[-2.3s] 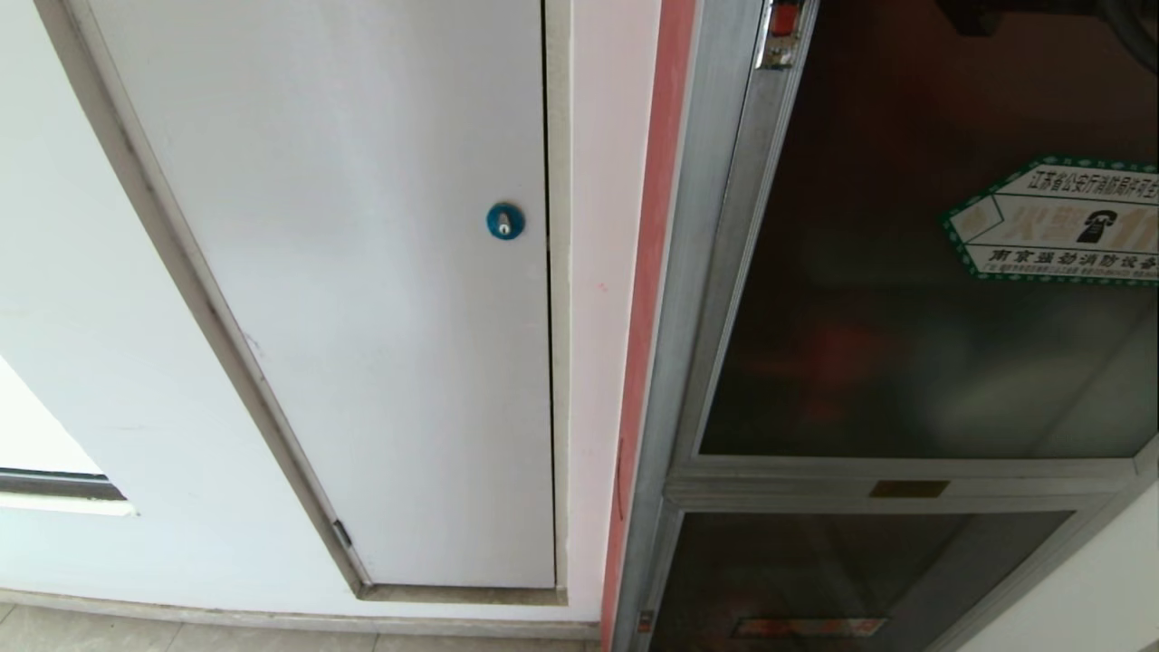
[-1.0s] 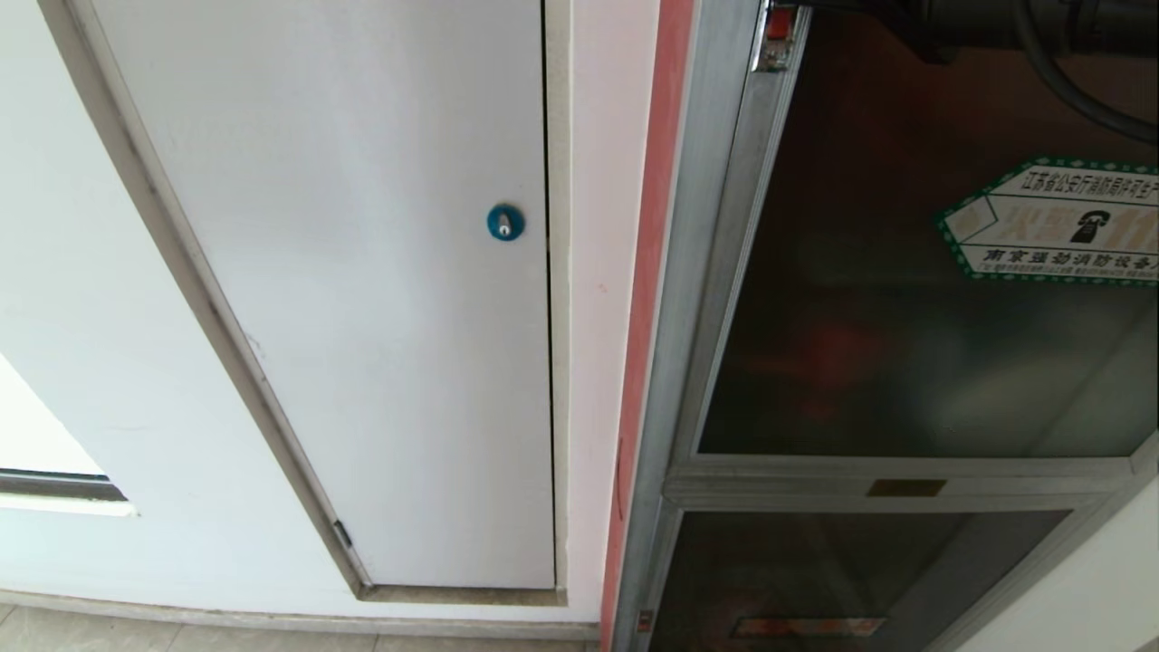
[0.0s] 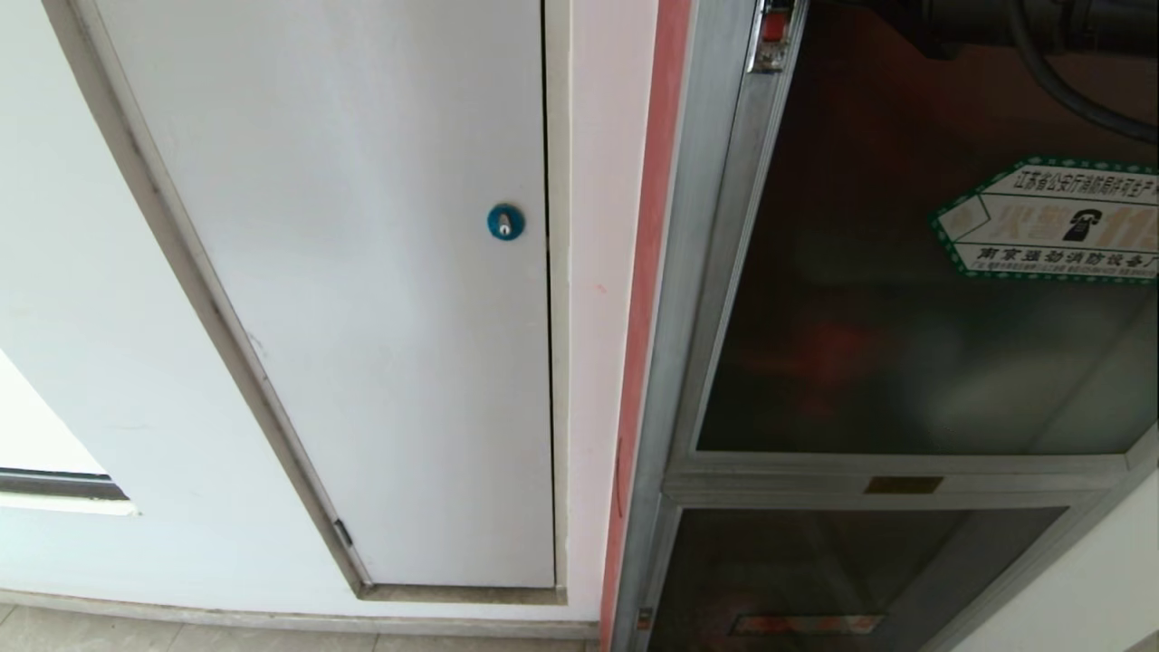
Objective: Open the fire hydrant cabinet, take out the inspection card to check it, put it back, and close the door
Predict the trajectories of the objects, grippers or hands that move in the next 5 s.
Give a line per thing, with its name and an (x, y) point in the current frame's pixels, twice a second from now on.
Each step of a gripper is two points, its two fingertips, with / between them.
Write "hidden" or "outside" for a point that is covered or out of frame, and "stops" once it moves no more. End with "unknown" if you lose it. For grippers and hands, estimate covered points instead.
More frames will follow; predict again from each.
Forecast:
black robot gripper: (775, 4)/(779, 0) (766, 11)/(770, 4) (757, 18)/(761, 7) (778, 24)/(782, 12) (799, 30)/(803, 17) outside outside outside outside outside outside

